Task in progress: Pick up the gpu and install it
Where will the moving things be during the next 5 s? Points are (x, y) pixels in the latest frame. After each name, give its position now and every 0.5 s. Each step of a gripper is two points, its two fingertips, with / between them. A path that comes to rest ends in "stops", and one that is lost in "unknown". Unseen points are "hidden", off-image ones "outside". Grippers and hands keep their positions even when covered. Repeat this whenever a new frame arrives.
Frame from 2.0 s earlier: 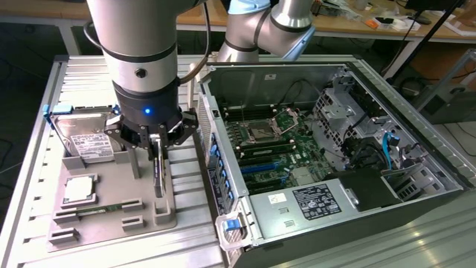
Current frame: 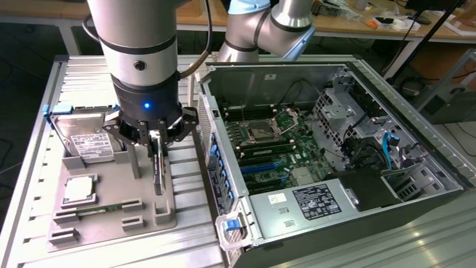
slim graphics card: (158, 156) (158, 155) (158, 154) (158, 153) (158, 152) (158, 151) (157, 150) (157, 149) stops
gripper: (162, 151)/(152, 152) (162, 150)/(152, 151) (162, 149)/(152, 150) (162, 148)/(151, 149) (162, 147)/(151, 148) (162, 146)/(151, 147) (162, 145)/(151, 146) (162, 144)/(151, 145) stops

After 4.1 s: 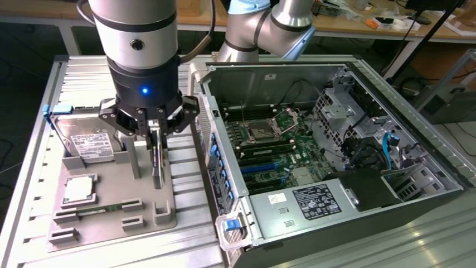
slim graphics card: (157, 148) (157, 147) (157, 145) (157, 144) (157, 143) (157, 142) (157, 140) (156, 139) (156, 138) stops
gripper: (162, 143)/(151, 144) (162, 142)/(151, 142) (162, 140)/(151, 141) (162, 139)/(150, 140) (161, 138)/(150, 138) (161, 136)/(150, 137) (161, 135)/(150, 136) (161, 134)/(150, 135) stops

